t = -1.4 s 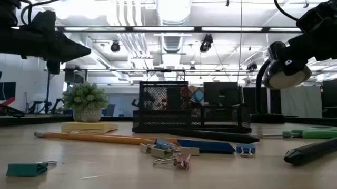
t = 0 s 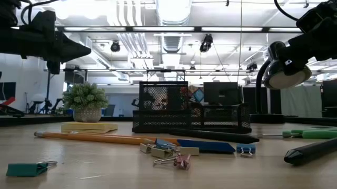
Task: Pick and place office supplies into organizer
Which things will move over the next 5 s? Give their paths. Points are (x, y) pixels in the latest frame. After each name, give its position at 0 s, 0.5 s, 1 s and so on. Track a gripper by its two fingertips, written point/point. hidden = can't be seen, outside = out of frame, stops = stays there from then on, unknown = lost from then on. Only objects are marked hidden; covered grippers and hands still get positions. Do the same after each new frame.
robot's left gripper: (91, 57)/(91, 57) (91, 57)/(91, 57) (91, 57)/(91, 57) (91, 57)/(91, 57) (91, 57)/(91, 57) (88, 44)/(88, 44) (82, 39)/(82, 39) (100, 8)/(100, 8) (75, 49)/(75, 49) (48, 75)/(47, 70) (71, 98)/(70, 96)
robot's right gripper: (289, 45)/(279, 52) (289, 45)/(279, 52) (289, 45)/(279, 52) (281, 42)/(272, 45) (265, 13)/(260, 24) outside outside/(218, 1) (231, 24)/(235, 32) (271, 43)/(275, 47) (262, 48)/(268, 55) (231, 29)/(239, 41)

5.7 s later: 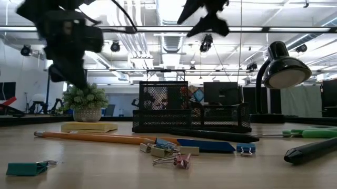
yellow sticky note pad: (89, 128) (89, 128) (89, 128) (89, 128) (74, 129) (43, 132) (11, 134) stops
orange pencil: (95, 138) (95, 138) (95, 138) (95, 138) (92, 138) (83, 142) (73, 148) stops
orange pencil: (129, 138) (129, 138) (129, 138) (129, 138) (127, 138) (124, 138) (121, 139) stops
robot's left gripper: (83, 89)/(83, 89) (58, 63)/(58, 63) (51, 94)/(51, 94) (79, 103)/(79, 103) (58, 137)/(58, 137) outside outside outside outside outside outside
robot's right gripper: (177, 29)/(185, 40) (143, 58)/(143, 59) (149, 56)/(149, 56) (177, 58)/(177, 58) (188, 53)/(188, 53) (170, 40)/(170, 40) (140, 34)/(144, 42) (120, 33)/(120, 34) (69, 36)/(69, 36) (65, 78)/(70, 83) (68, 85)/(73, 90)

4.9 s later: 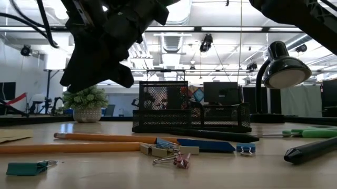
yellow sticky note pad: (12, 135) (7, 138) (5, 139) (30, 138) (33, 138) (33, 138) (33, 138) (33, 136) (34, 130) (44, 106) (120, 61)
orange pencil: (121, 139) (121, 139) (121, 139) (127, 138) (130, 138) stops
robot's left gripper: outside outside outside outside outside outside outside outside outside (22, 79)/(22, 79) (14, 59)/(14, 59)
robot's right gripper: (67, 83)/(72, 88) (48, 94)/(57, 106) (44, 97)/(60, 114) (49, 107)/(64, 124) (48, 125)/(61, 137) (62, 118)/(72, 125) (54, 134)/(66, 139) (52, 133)/(60, 137) (63, 119)/(65, 119) (77, 81)/(77, 81) (144, 32)/(144, 32)

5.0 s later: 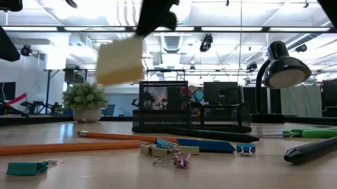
yellow sticky note pad: (120, 61) (215, 46) (219, 87) (213, 105) (219, 117) (218, 120) (215, 121) (213, 121) (209, 121) (207, 121) (206, 121)
black mesh desk organizer: (187, 111) (187, 111) (187, 111) (187, 111) (187, 111) (185, 111) (182, 111) (181, 111) (177, 111) stops
robot's left gripper: (14, 59)/(14, 59) (8, 78)/(8, 78) (6, 77)/(6, 77) (6, 78)/(6, 78) (12, 78)/(12, 78) (13, 79)/(13, 79) (13, 79)/(13, 79) (9, 90)/(9, 90) stops
robot's right gripper: (144, 32)/(144, 32) (217, 23)/(217, 23) (219, 63)/(220, 63) (215, 83)/(215, 83) (219, 78)/(220, 80) (224, 105)/(223, 103) (215, 129)/(213, 121) (208, 120)/(206, 114) (203, 125)/(200, 118) (204, 126)/(201, 120) (199, 122)/(197, 118)

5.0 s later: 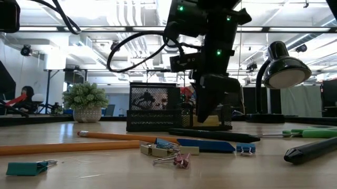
yellow sticky note pad: (206, 121) (200, 121) (199, 117) (205, 75) (200, 37) hidden (96, 49) (34, 69) (56, 120) (75, 132) (75, 132)
orange pencil: (74, 148) (74, 148) (74, 148) (74, 148) (74, 148) (74, 148) (74, 148) (72, 149) (79, 149) stops
orange pencil: (131, 138) (131, 138) (131, 138) (131, 138) (131, 138) (131, 138) (131, 138) (110, 140) (131, 139) (137, 139) (137, 139)
blue pen: (205, 146) (205, 146) (205, 146) (205, 146) (205, 146) (205, 146) (205, 146) (207, 146) (256, 144) (269, 143) (269, 143)
black pen: (214, 135) (214, 135) (214, 135) (214, 135) (214, 135) (214, 135) (214, 135) (214, 135) (215, 135) (223, 133) (223, 133)
black pen: (312, 152) (312, 152) (312, 152) (312, 152) (312, 152) (312, 152) (312, 152) (312, 152) (323, 156) hidden hidden
blue binder clip: (246, 149) (246, 149) (246, 149) (246, 149) (246, 149) (246, 149) (246, 149) (246, 149) (299, 150) (318, 151) (318, 151)
pale yellow binder clip: (190, 151) (190, 151) (190, 151) (190, 151) (190, 151) (190, 151) (190, 151) (198, 153) (242, 148) (251, 146) (251, 146)
blue binder clip: (166, 144) (166, 144) (166, 144) (166, 144) (166, 144) (166, 144) (166, 144) (166, 144) (174, 145) stops
robot's left gripper: (9, 90)/(9, 90) (9, 89)/(9, 89) (9, 87)/(9, 87) (10, 87)/(10, 87) (14, 82)/(14, 82) (32, 56)/(32, 56) (36, 34)/(36, 34) (8, 64)/(8, 64) outside (10, 116)/(10, 116) outside
robot's right gripper: (199, 122)/(197, 118) (195, 122)/(195, 122) (193, 113)/(193, 112) (204, 72)/(204, 72) (193, 4)/(194, 4) outside (129, 32)/(129, 32) (29, 53)/(29, 53) (88, 125)/(89, 126) (147, 90)/(162, 97) (144, 58)/(147, 70)

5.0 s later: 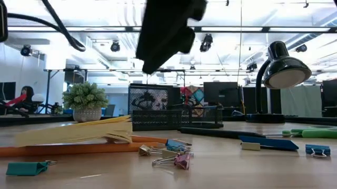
yellow sticky note pad: (75, 132) (75, 132) (75, 132) (75, 132) (67, 135) (75, 132) (80, 132) (75, 115) (168, 65) (201, 59) (206, 100)
orange pencil: (81, 149) (81, 149) (81, 149) (81, 149) (79, 149) (78, 147) (76, 144) stops
orange pencil: (137, 139) (137, 139) (137, 139) (137, 139) (137, 139) (138, 138) (138, 136) (157, 133) (163, 132) stops
robot's right gripper: (144, 58)/(147, 70) (126, 77)/(120, 71) (75, 92)/(81, 72) (95, 135)/(92, 108) (95, 151)/(90, 122) (91, 143)/(89, 119) (98, 140)/(97, 130) (91, 107)/(91, 106) (180, 53)/(180, 52) (199, 55)/(200, 55) (203, 91)/(204, 91)

